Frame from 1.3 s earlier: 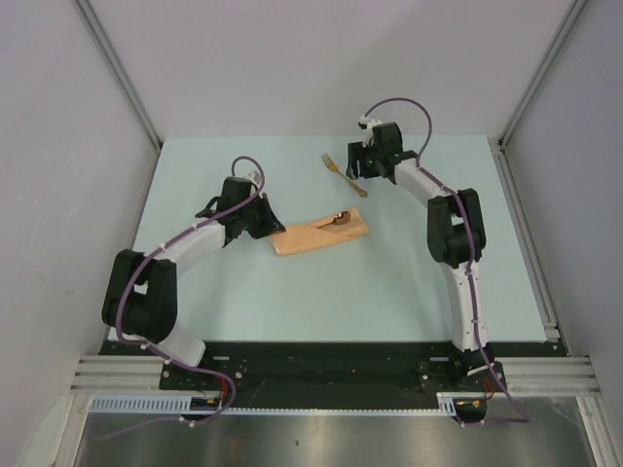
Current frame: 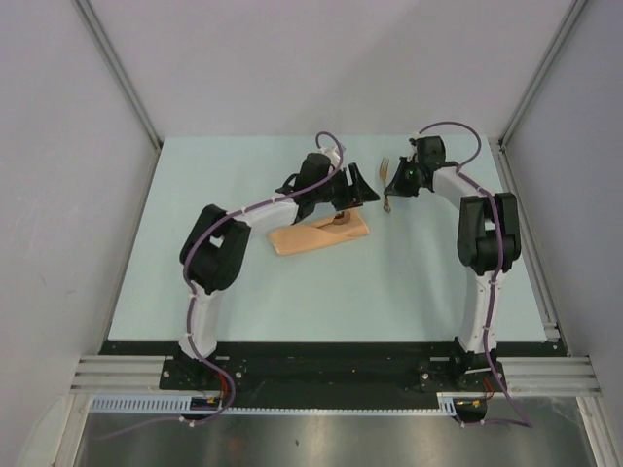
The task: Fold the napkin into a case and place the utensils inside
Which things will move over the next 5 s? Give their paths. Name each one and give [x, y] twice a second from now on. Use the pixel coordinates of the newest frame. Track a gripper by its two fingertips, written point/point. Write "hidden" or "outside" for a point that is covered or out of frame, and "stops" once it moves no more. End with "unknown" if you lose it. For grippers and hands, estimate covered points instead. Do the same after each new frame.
gold fork: [385, 184] [376, 181] [361, 184] [341, 200] [338, 208] [344, 212] [360, 211] [355, 216] [341, 221] [331, 227] [328, 232]
robot's left gripper: [363, 203]/[377, 197] [367, 211]/[380, 207] [365, 222]/[365, 222] [335, 241]/[335, 241] [333, 249]/[333, 249] [310, 238]/[316, 235] [282, 241]/[282, 241] [279, 252]/[279, 252] stops
robot's right gripper: [385, 193]/[385, 193] [374, 193]/[374, 193] [364, 190]/[369, 194] [362, 178]/[370, 177] [352, 186]/[354, 185] [360, 197]/[360, 197] [388, 192]/[388, 192] [379, 199]/[379, 199] [363, 206]/[363, 206] [349, 216]/[349, 216] [345, 220]/[345, 220]

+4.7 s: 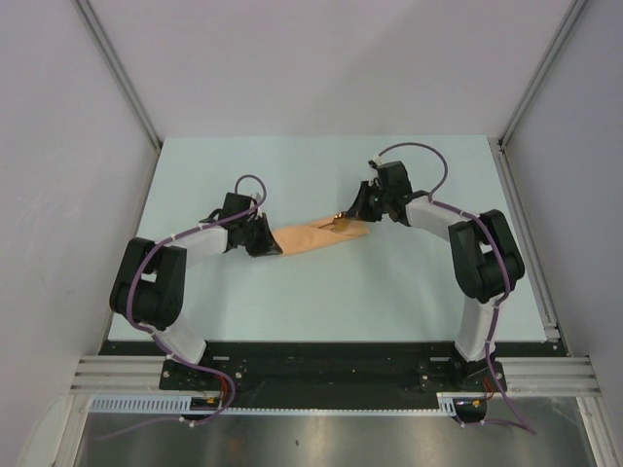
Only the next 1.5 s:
robot's left gripper: [281, 251]/[281, 251] [281, 249]/[283, 248] [278, 223]/[289, 220] [316, 282]/[330, 289]
robot's right gripper: [346, 217]/[346, 217] [344, 221]/[347, 221] [352, 219]/[374, 222] [357, 258]/[385, 257]

